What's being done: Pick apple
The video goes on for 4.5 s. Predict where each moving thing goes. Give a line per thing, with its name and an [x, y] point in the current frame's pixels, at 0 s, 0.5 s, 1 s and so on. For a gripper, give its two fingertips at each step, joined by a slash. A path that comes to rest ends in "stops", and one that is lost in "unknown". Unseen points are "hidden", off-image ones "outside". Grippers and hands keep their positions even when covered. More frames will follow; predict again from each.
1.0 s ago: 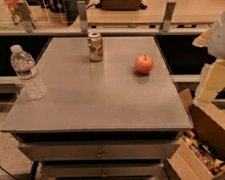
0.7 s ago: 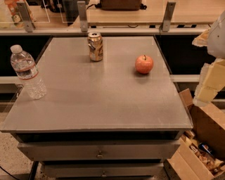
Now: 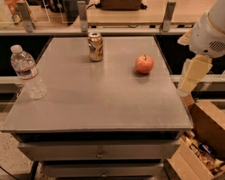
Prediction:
red apple: [144, 64] [144, 64] [144, 64] [144, 64] [144, 64] [144, 64] [144, 64] [144, 64] [144, 62] [146, 55]
robot gripper: [181, 94]/[178, 42] [168, 88]/[171, 41] [155, 81]/[163, 40] [146, 80]/[156, 43] [141, 81]/[153, 47] [141, 80]/[152, 48] [139, 77]/[152, 47] [138, 73]/[148, 51] [138, 70]/[144, 54] [140, 64]/[146, 47]

